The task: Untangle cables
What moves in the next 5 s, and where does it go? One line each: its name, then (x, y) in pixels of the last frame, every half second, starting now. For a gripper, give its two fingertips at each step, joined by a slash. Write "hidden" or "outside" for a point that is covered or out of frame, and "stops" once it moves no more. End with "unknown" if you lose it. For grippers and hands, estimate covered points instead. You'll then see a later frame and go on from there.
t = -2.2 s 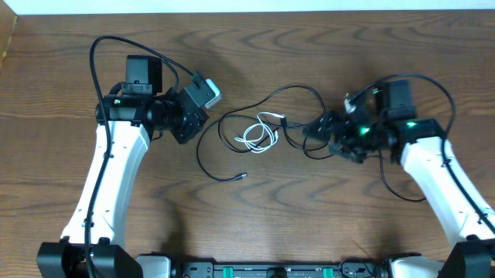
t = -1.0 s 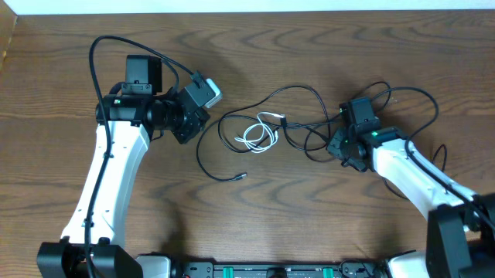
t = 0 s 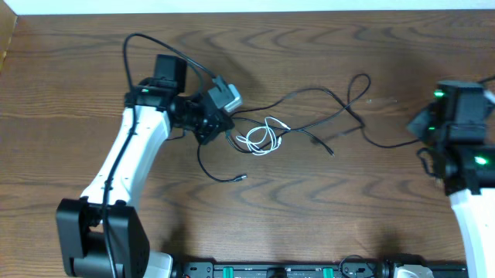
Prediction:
white cable: (261, 137) (267, 140) (267, 140) (268, 140) (257, 137) (228, 130) (154, 124) (122, 132) stops
short black cable: (275, 125) (294, 131) (294, 125) (300, 123) (304, 123) (291, 118) (230, 98) (209, 110) (206, 109) stops
long black cable: (352, 127) (373, 132) (376, 121) (380, 118) (381, 120) (371, 121) (340, 117) (325, 121) (320, 135) (313, 143) (313, 143)
robot's left gripper: (233, 123)/(234, 125) (264, 130)/(265, 132) (275, 120)/(280, 153) (292, 131)/(295, 162) (291, 128)/(298, 157) (234, 108)/(251, 131) (155, 109)/(182, 119) (119, 122)/(148, 123) (115, 125)/(145, 123) stops
robot's right gripper: (436, 119)/(436, 119) (489, 102)/(489, 102) (490, 56)/(490, 56) outside outside outside outside outside (469, 122)/(482, 131) (416, 156)/(458, 177) (412, 132)/(451, 153)

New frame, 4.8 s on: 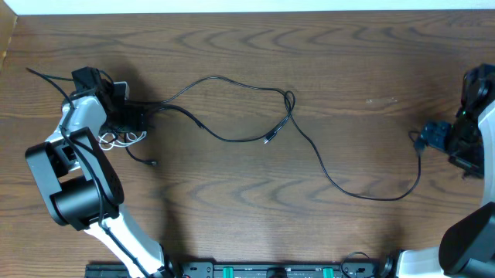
white cable: (121, 135) (125, 135) (147, 134) (152, 135) (157, 134) stops
short black cable: (203, 107) (205, 107) (213, 106) (215, 105) (215, 105) (215, 105) (215, 105) (213, 105) (213, 105) (213, 105) (222, 109)
long black cable: (313, 143) (315, 143) (322, 144) (325, 145) (325, 145) (325, 145) (324, 146) (320, 149) stops
robot's left gripper: (116, 125)/(146, 124) (118, 126)/(148, 124) (154, 117)/(179, 128) (150, 110)/(177, 126) (163, 78)/(188, 104) (165, 87)/(194, 106) stops
robot's right gripper: (420, 151)/(462, 172) (425, 121)/(463, 145) (416, 97)/(453, 118) (415, 97)/(452, 118) (407, 91)/(445, 108) (335, 67)/(373, 64) (318, 99)/(349, 103) (266, 113)/(295, 110) (259, 120)/(289, 118) (275, 114)/(275, 114) (304, 120)/(304, 120)

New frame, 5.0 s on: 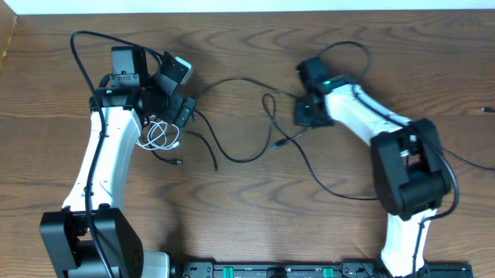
white cable: (159, 134) (164, 133) (169, 130) (169, 130) (169, 130) (170, 130) (170, 130) (174, 132) (206, 136) (272, 138) (306, 130)
short black cable: (223, 109) (245, 87) (248, 81) (249, 91) (249, 91) (249, 91) (249, 91) (251, 92) (263, 95) (287, 99) (298, 99)
long black cable: (320, 150) (318, 150) (317, 150) (317, 150) (317, 150) (317, 150) (317, 150) (320, 150) (343, 143) (385, 115) (398, 95)
robot's right gripper: (309, 120)/(309, 120) (350, 65)/(350, 65) (342, 47)/(354, 49) (325, 79)/(361, 86) (291, 92)/(325, 99) (271, 121)/(306, 124) (251, 139)/(285, 140) (270, 148)/(270, 148) (331, 99)/(331, 99) (421, 67)/(421, 67) (461, 1)/(461, 1)

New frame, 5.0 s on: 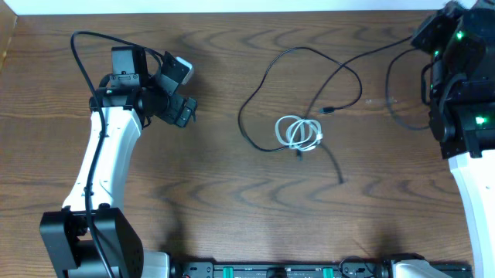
white cable: (299, 133) (397, 97) (404, 130) stops
short black cable: (295, 99) (337, 106) (346, 118) stops
long black cable: (394, 97) (452, 77) (460, 62) (450, 65) (481, 116) (481, 158) (479, 182) (472, 173) stops
robot's right gripper: (456, 3)/(456, 3) outside outside outside outside outside outside outside (488, 171)/outside (470, 159)/outside (486, 149)/outside

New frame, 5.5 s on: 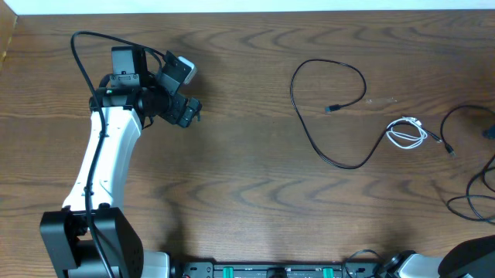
white cable: (407, 132) (407, 132) (407, 132) (407, 132) (403, 130) (381, 120) (353, 112) (347, 75) (361, 45) (367, 51) (373, 56)
short black cable: (346, 120) (346, 120) (346, 120) (346, 120) (345, 119) (338, 114) (329, 109) (321, 100) (315, 85) (321, 89) (328, 93)
robot's left gripper: (173, 87)/(200, 106) (173, 87)/(200, 106) (173, 91)/(200, 110) (174, 92)/(200, 111) (173, 91)/(200, 110) (173, 91)/(200, 110) (173, 91)/(200, 110) (180, 91)/(205, 110) (193, 88)/(217, 110) (232, 87)/(252, 114) (282, 106)/(296, 134)
robot's right gripper: (490, 131)/outside (442, 106)/(478, 129) (397, 104)/(428, 120) (399, 129)/(431, 146) (396, 138)/(416, 150) (383, 127)/(383, 127) (335, 104)/(335, 104) (347, 34)/(347, 34) outside outside outside

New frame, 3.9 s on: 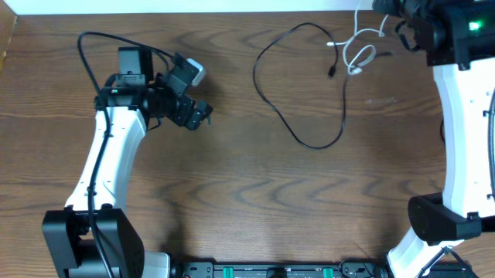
white cable: (360, 44) (366, 50) (372, 55) (378, 61) (379, 64) (365, 75) (352, 86) (383, 70) (412, 72) (439, 94) (460, 86)
short black cable: (314, 84) (320, 88) (326, 92) (333, 97) (333, 99) (312, 103) (291, 107) (252, 109) (245, 113) (248, 121) (244, 126)
robot's left gripper: (187, 89)/(212, 109) (222, 86)/(243, 112) (271, 105)/(287, 131) (298, 112)/(311, 140) (290, 117)/(303, 143) (274, 114)/(289, 140) (219, 104)/(239, 127) (152, 108)/(181, 120) (139, 112)/(170, 120) stops
robot's right gripper: outside outside outside outside outside outside outside (417, 0)/(417, 0) (490, 14)/(490, 14) outside outside

